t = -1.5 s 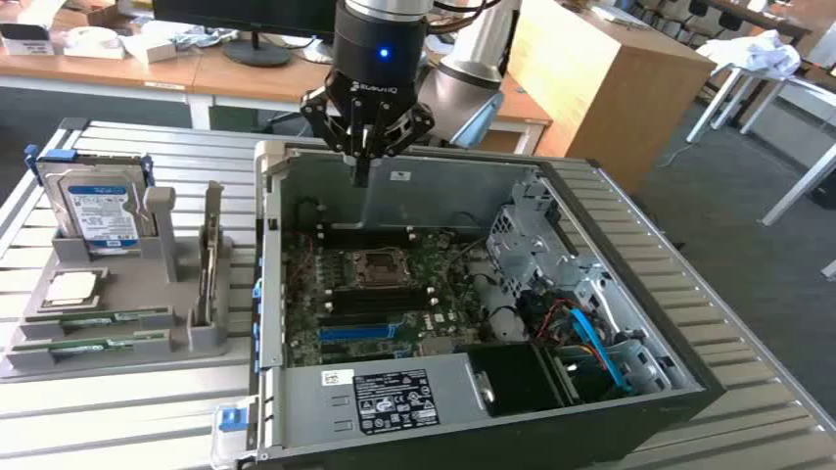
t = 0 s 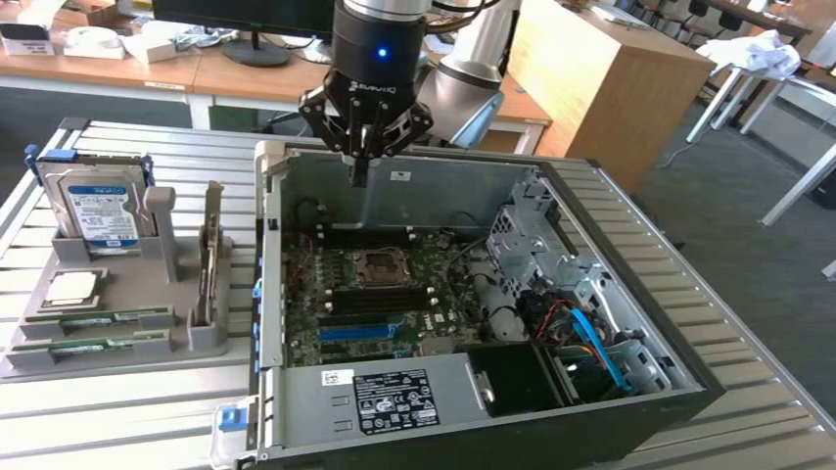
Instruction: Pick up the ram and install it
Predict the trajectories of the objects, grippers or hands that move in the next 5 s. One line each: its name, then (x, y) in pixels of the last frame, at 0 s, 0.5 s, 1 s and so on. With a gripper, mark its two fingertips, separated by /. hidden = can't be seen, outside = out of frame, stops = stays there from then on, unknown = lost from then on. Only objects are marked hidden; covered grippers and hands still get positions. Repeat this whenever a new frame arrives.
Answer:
gripper: (357, 182)/(357, 182) (351, 182)/(351, 182) (345, 182)/(345, 182) (339, 181)/(339, 181) (333, 181)/(332, 181) (325, 181)/(325, 181) (316, 180)/(316, 180) (307, 180)/(307, 180) (298, 180)/(298, 180) (289, 179)/(289, 179) (279, 179)/(279, 179)

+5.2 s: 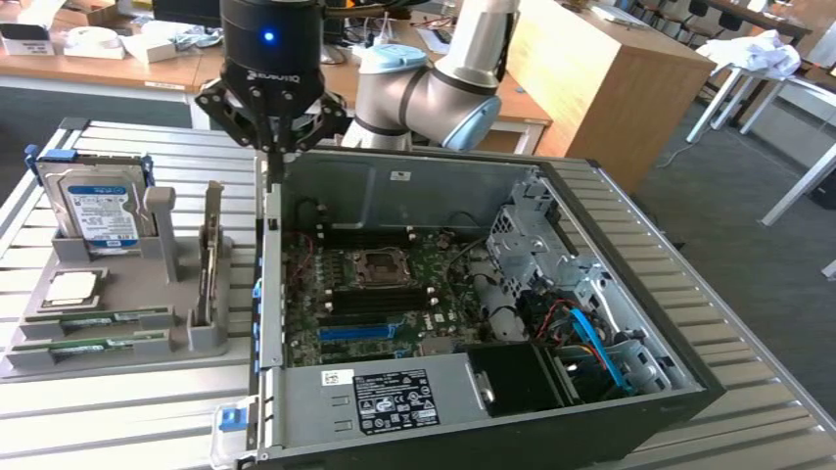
gripper: (275, 179)/(275, 179) (265, 178)/(265, 178) (255, 178)/(254, 178) (244, 177)/(243, 177) (232, 177)/(232, 177) (221, 176)/(221, 176) (208, 176)/(208, 176) (194, 175)/(194, 175) (179, 174)/(179, 174) (165, 174)/(164, 174) (151, 173)/(151, 173)

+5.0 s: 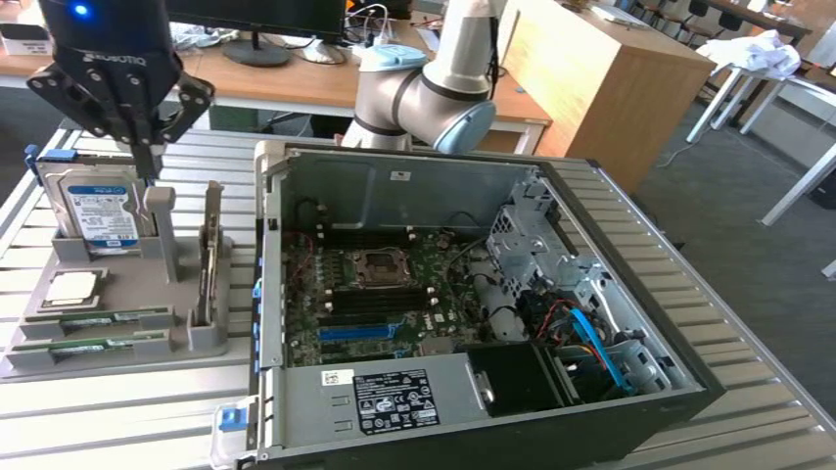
gripper: (151, 173)/(151, 173) (137, 173)/(137, 173) (122, 172)/(122, 172) (108, 172)/(108, 171) (94, 171)/(94, 171) (81, 170)/(81, 170) (79, 170)/(78, 170) (78, 170)/(78, 170) (77, 173)/(77, 173) (75, 176)/(75, 176) (73, 180)/(73, 180)

